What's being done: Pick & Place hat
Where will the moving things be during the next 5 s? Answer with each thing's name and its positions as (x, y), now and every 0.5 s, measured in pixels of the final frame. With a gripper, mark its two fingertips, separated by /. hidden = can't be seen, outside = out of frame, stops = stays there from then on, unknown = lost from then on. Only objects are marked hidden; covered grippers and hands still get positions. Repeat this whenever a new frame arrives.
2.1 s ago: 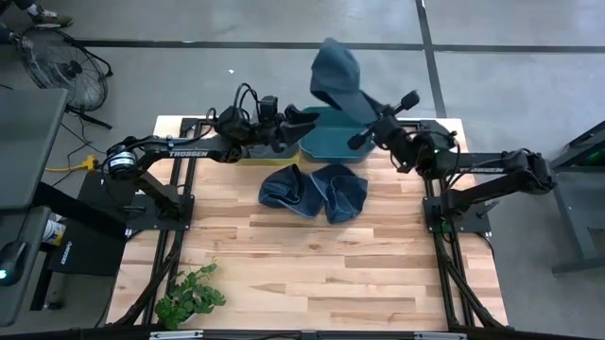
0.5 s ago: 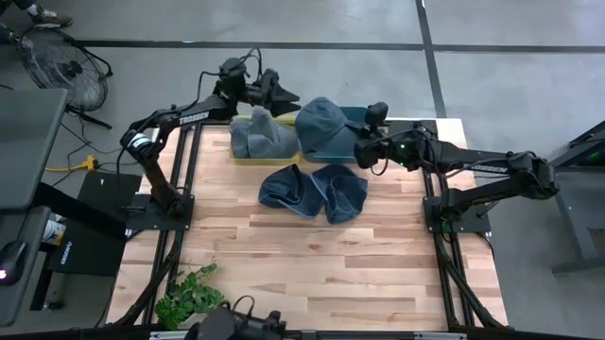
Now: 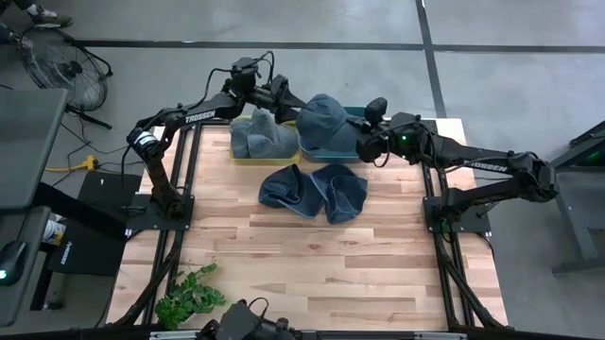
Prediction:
gray-blue baseball cap: (326, 123) (321, 129) (320, 128) (320, 128) (320, 131) (317, 118) (316, 109) (319, 105) (326, 113) (330, 117) (332, 114)
robot's left gripper: (306, 118)/(307, 106) (310, 128)/(312, 118) (313, 122)/(313, 121) (314, 119)/(314, 119) (313, 115)/(313, 115) (312, 100)/(312, 100) (313, 97)/(313, 97) (314, 94)/(314, 94) (324, 100)/(324, 100) stops
robot's right gripper: (346, 122)/(346, 121) (339, 125)/(339, 125) (340, 124)/(340, 122) (337, 130)/(337, 127) (337, 145)/(338, 131) (346, 150)/(350, 135) (350, 138)/(357, 134) (352, 123)/(354, 126) (357, 118)/(359, 123) (352, 119)/(354, 123) (341, 114)/(341, 117)

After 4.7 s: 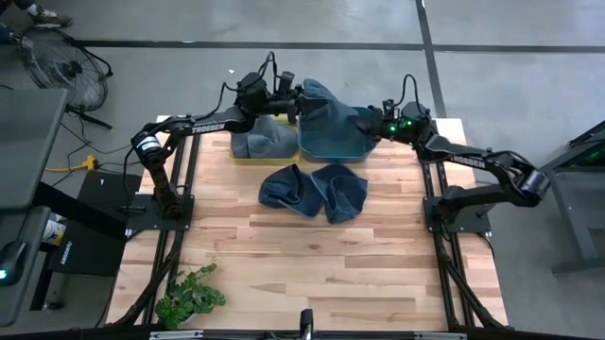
gray-blue baseball cap: (330, 115) (333, 112) (335, 110) (338, 107) (341, 104) (341, 108) (339, 118) (337, 123) (334, 127) stops
robot's left gripper: (327, 100)/(327, 100) (327, 100)/(327, 100) (327, 104)/(327, 104) (327, 103)/(327, 106) (317, 99)/(315, 102) (305, 89)/(302, 91) (303, 94)/(299, 95) (310, 103)/(304, 105) stops
robot's right gripper: (347, 118)/(349, 122) (340, 113)/(341, 116) (343, 113)/(343, 113) (344, 113)/(344, 113) (349, 111)/(349, 111) (352, 111)/(352, 111) (352, 118)/(352, 118) (341, 126)/(341, 126) (337, 129)/(338, 129) (338, 127)/(341, 128) (340, 125)/(343, 127)

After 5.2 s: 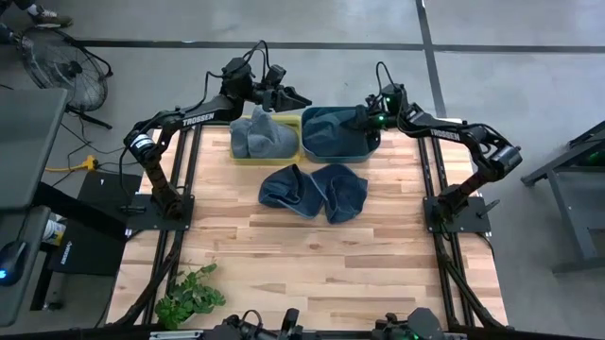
robot's left gripper: (311, 104)/(306, 105) (311, 104)/(306, 105) (311, 104)/(306, 105) (311, 105)/(306, 106) (312, 104)/(306, 105) (312, 104)/(307, 105) (310, 110)/(305, 109) (308, 116)/(302, 115) (307, 119)/(300, 118) stops
robot's right gripper: (340, 124)/(344, 127) (346, 125)/(350, 128) (360, 122)/(366, 124) (365, 122)/(371, 119) (358, 132)/(359, 132) (348, 130)/(348, 130) (352, 164)/(352, 164) (355, 199)/(355, 198) (349, 226)/(349, 226) (339, 227)/(343, 223) (334, 223)/(342, 211)

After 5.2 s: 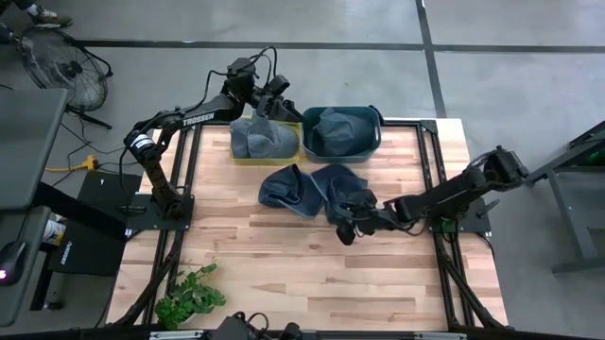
dark blue denim cap: (341, 192) (341, 193) (341, 193) (341, 193) (341, 193) (337, 196) (330, 204) (341, 183) (364, 150) (376, 127) (372, 120)
robot's left gripper: (306, 122)/(299, 121) (306, 122)/(299, 120) (306, 121)/(299, 120) (306, 121)/(299, 120) (306, 121)/(299, 120) (306, 121)/(299, 120) (306, 121)/(300, 119) (310, 124)/(304, 122) (324, 129)/(319, 127) (337, 122)/(335, 108) (342, 128)/(342, 112)
robot's right gripper: (330, 220)/(339, 208) (323, 221)/(332, 211) (318, 219)/(328, 212) (318, 212)/(326, 207) (321, 213)/(323, 212) (321, 214)/(321, 214) (330, 198)/(330, 197) (345, 173)/(345, 173) (373, 134)/(373, 134) (383, 113)/(383, 113) (381, 105)/(382, 105)

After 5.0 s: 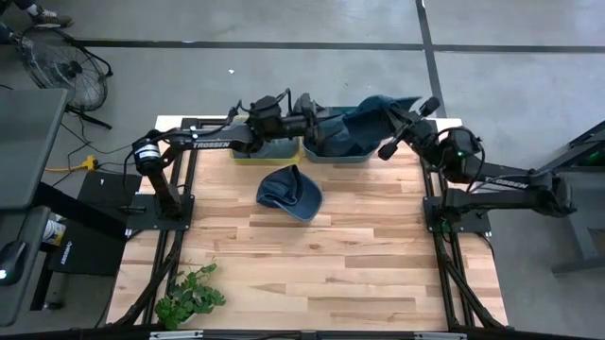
dark blue denim cap: (372, 120) (365, 122) (358, 124) (351, 127) (350, 128) (349, 129) (346, 129) (341, 127) (337, 128) stops
robot's left gripper: (342, 128)/(342, 112) (342, 123)/(341, 107) (343, 127)/(342, 111) (337, 113)/(335, 97) (338, 109)/(337, 97) (339, 107)/(339, 107) (339, 108)/(339, 108) (332, 91)/(332, 90) (330, 109)/(330, 109) (329, 117)/(329, 117) (328, 120)/(328, 120)
robot's right gripper: (381, 105)/(382, 105) (377, 110)/(377, 109) (362, 118)/(363, 117) (351, 134)/(351, 133) (347, 146)/(347, 145) (346, 151)/(347, 147) (345, 157)/(348, 145) (350, 174)/(351, 158) (353, 175)/(355, 164) (367, 156)/(371, 152) (366, 145)/(371, 143)

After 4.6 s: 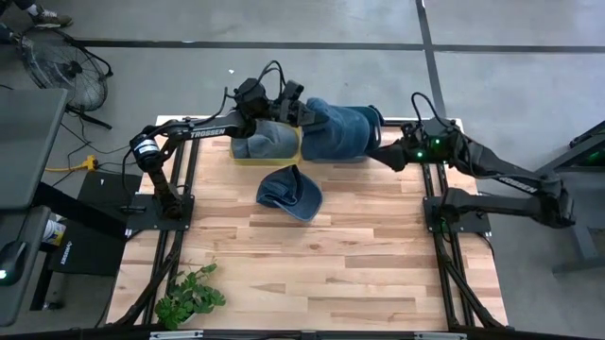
dark blue denim cap: (335, 130) (335, 132) (335, 133) (337, 126) (337, 126) (341, 118) (346, 115) (356, 115) (363, 105) (366, 103) (362, 109)
robot's left gripper: (328, 118)/(328, 118) (328, 120)/(328, 120) (327, 122)/(327, 122) (327, 122)/(327, 122) (329, 121)/(326, 121) (318, 101)/(313, 101) (309, 88)/(306, 87) (312, 89)/(309, 88) (312, 91)/(310, 90) stops
robot's right gripper: (367, 154)/(371, 151) (364, 143)/(368, 142) (352, 136)/(355, 135) (353, 135)/(353, 135) (354, 134)/(354, 134) (361, 127)/(361, 127) (371, 120)/(371, 120) (379, 126)/(379, 126) (388, 112)/(388, 111) (395, 111)/(395, 111) (387, 113)/(387, 113)

